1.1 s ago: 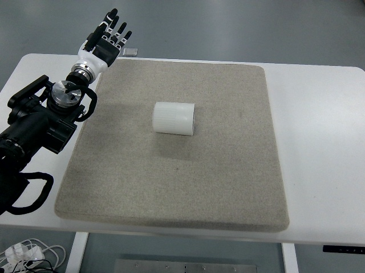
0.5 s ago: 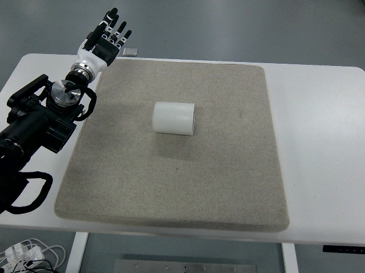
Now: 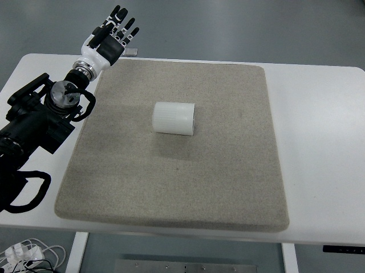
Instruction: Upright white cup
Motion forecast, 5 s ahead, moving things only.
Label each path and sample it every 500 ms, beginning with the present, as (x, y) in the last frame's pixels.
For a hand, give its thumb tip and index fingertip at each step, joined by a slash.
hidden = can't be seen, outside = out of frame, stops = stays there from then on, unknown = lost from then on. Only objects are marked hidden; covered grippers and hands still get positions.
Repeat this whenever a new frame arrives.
white cup: (173, 118) (173, 118) (173, 118) (173, 118) (173, 118) (172, 117) (172, 117) (173, 113) (188, 88) (195, 67) (191, 50)
left robot hand: (125, 10)/(119, 6) (157, 30)/(149, 6) (177, 72)/(191, 29) (174, 105)/(200, 69) (175, 124)/(204, 94) (173, 130)/(202, 102) (171, 132)/(199, 106) (172, 128)/(199, 102) (189, 102)/(209, 70) (197, 78)/(209, 40) (194, 61)/(196, 18)

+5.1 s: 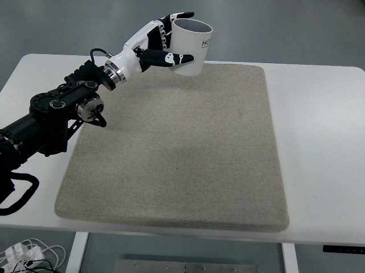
white cup: (190, 47) (190, 59) (186, 79) (191, 96) (190, 97) (187, 99) (182, 101) stops
left robot hand: (193, 58)/(193, 14) (197, 71)/(192, 28) (194, 93)/(187, 51) (199, 109)/(194, 69) (198, 109)/(192, 69) (197, 108)/(189, 67) (202, 92)/(188, 46) (200, 50)/(179, 6) (168, 11)/(139, 0) (148, 7)/(123, 3) (137, 13)/(119, 9)

